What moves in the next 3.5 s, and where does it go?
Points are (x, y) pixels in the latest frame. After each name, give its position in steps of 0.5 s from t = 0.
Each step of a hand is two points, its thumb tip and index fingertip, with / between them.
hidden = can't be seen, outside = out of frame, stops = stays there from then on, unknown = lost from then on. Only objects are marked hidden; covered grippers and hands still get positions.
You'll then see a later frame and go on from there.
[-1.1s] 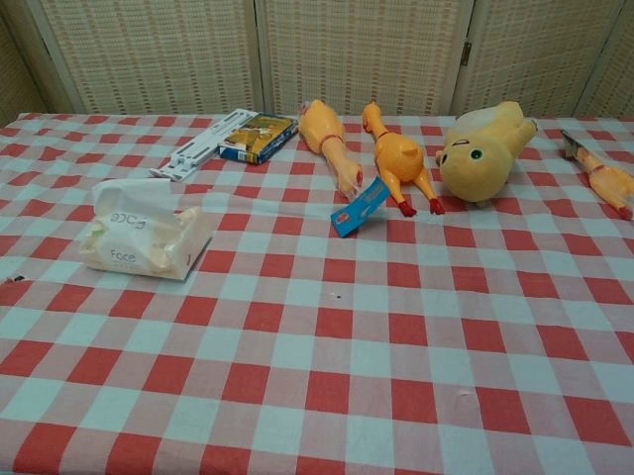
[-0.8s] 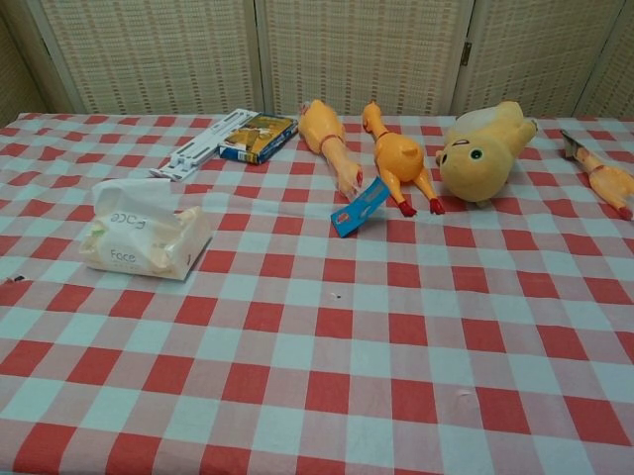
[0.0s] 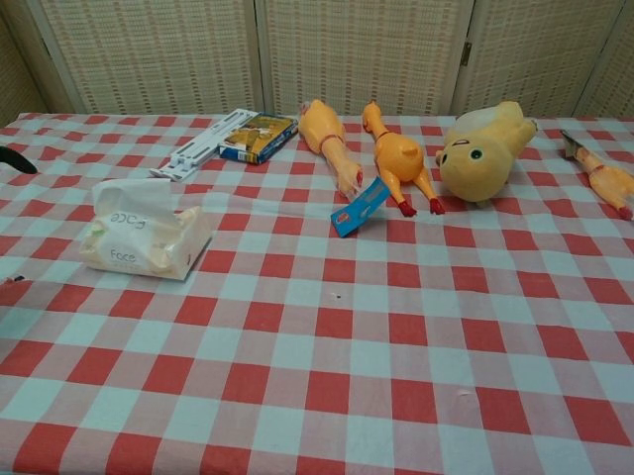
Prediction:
soft tissue pack: (147, 241) (147, 241) (145, 237) (138, 224) (134, 224) (141, 241) stops
white tissue sheet: (135, 209) (135, 209) (132, 202) (122, 182) (111, 193) (112, 221) (100, 216) (40, 207)
left robot hand: (0, 228)/(37, 171) (77, 222)/(112, 173) (103, 216)/(124, 175) (95, 193)/(103, 156) (83, 202)/(92, 164) (88, 216)/(102, 193) (78, 203)/(88, 183) outside

